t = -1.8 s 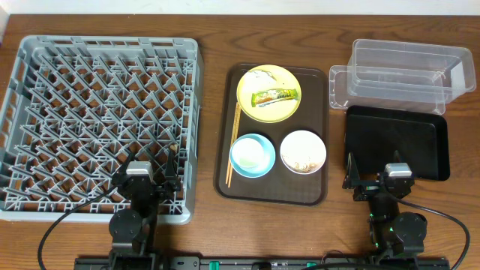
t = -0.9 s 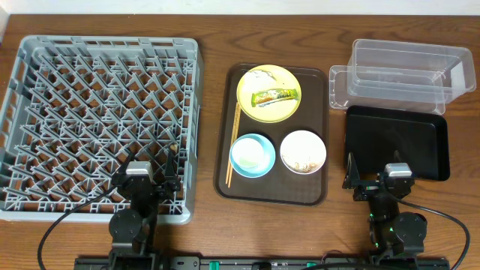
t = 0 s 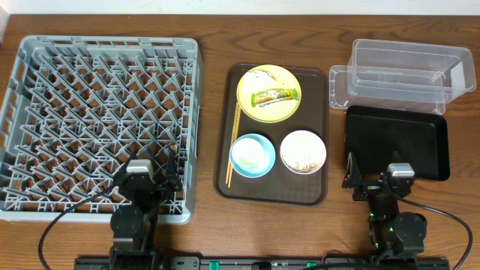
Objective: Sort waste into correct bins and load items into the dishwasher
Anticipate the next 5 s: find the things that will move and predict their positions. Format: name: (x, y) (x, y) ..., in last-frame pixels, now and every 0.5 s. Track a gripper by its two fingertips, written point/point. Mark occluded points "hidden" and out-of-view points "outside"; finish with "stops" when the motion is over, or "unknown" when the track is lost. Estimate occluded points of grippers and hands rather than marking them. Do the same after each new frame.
green snack wrapper: (275, 97) (275, 97) (275, 97) (275, 97) (275, 97) hidden hidden (330, 40) (379, 68) (389, 79) (390, 80)
robot's left gripper: (139, 154)/(174, 155) (140, 151)/(174, 150) (135, 145)/(172, 143) (138, 147)/(174, 146) stops
robot's right gripper: (352, 154)/(392, 154) (355, 146)/(396, 148) (349, 121)/(390, 122) (330, 68)/(368, 65) (261, 76)/(292, 75) (255, 98)/(282, 104) (272, 103)/(272, 103) (318, 66)/(318, 66) (405, 61)/(409, 65) (363, 38)/(380, 46) (261, 54)/(293, 50)

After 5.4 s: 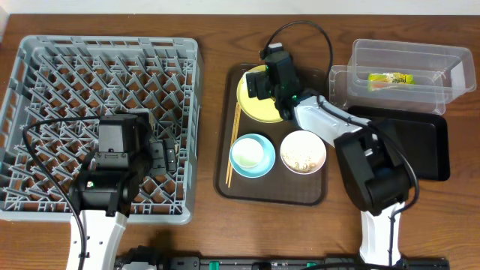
crumpled white tissue: (259, 78) (289, 63) (320, 49) (364, 60) (402, 89) (411, 87) stops
robot's right gripper: (250, 76)/(280, 71) (270, 82)/(270, 82) (300, 63)/(300, 63) (389, 56)/(389, 56) (388, 57)/(417, 68) (318, 122)/(334, 121) (291, 161)/(305, 157) (280, 170)/(293, 165) (282, 172)/(291, 168) (287, 171)/(288, 170) (288, 169)/(288, 169)

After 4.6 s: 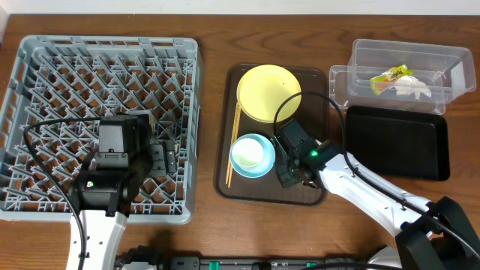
pale pink bowl: (303, 152) hidden (311, 146) (346, 131) (378, 140) (379, 141) (405, 139) (415, 131) (421, 126) (425, 125) (429, 124)
rice and food scraps: hidden hidden (313, 151) (349, 135) (385, 146) (386, 151) (409, 158) (412, 159) stops
robot's right gripper: (288, 170)/(288, 170) (287, 168)/(287, 168) (292, 146)/(292, 146) (331, 124)/(331, 124) (372, 131)/(372, 131) (383, 134)/(383, 134) (411, 134)/(411, 134) (424, 129)/(424, 129) (427, 126)/(427, 126) (435, 120)/(435, 120) (443, 115)/(443, 115)

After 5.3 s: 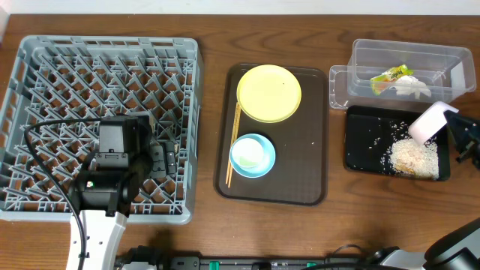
pale pink bowl: (432, 123) (431, 124) (431, 119) (427, 112) (421, 108) (414, 104) (414, 102) (413, 100) (404, 96) (377, 83) (328, 73)
robot's right gripper: (448, 112)/(448, 112) (451, 112)/(451, 112) (456, 107)/(456, 107) (436, 104)/(436, 104) (423, 101)/(423, 101) (422, 100)/(422, 100) (423, 99)/(423, 99) (421, 97)/(421, 97) (420, 97)/(420, 97) (386, 83)/(386, 83) (309, 75)/(309, 75)

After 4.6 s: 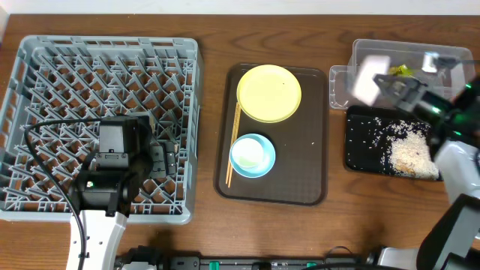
pale pink bowl: (371, 79) (312, 71) (291, 68) (292, 65) (289, 61) hidden (272, 86) stops
robot's right gripper: (369, 74)/(369, 74) (294, 77)/(294, 77) (285, 64)/(285, 64) (278, 71)/(278, 71) (271, 84)/(271, 84) (259, 105)/(259, 105) (252, 111)/(270, 99) (260, 120)/(281, 109) (260, 133)/(281, 125) (257, 137)/(279, 129) (256, 138)/(278, 130)

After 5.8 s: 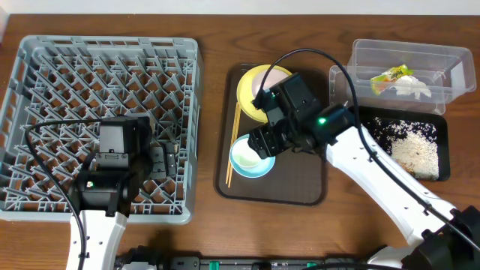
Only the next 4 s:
white cup: (248, 153) (248, 153) (248, 153) (248, 153) (271, 112) (255, 101) (262, 92) (264, 89) (267, 85)
robot's left gripper: (138, 153)/(174, 152) (138, 153)/(174, 152) (138, 153)/(174, 152) (140, 152)/(175, 151) (169, 127)/(199, 123) (223, 101)/(234, 103) (247, 106)/(251, 115) (250, 104)/(253, 114) (256, 106)/(261, 112)
robot's right gripper: (250, 144)/(271, 134) (250, 155)/(264, 149) (260, 149)/(261, 148) (260, 148)/(260, 148) (285, 108)/(285, 108) (269, 96)/(269, 96) (273, 84)/(273, 84) (276, 78)/(276, 78) (279, 79)/(279, 79)

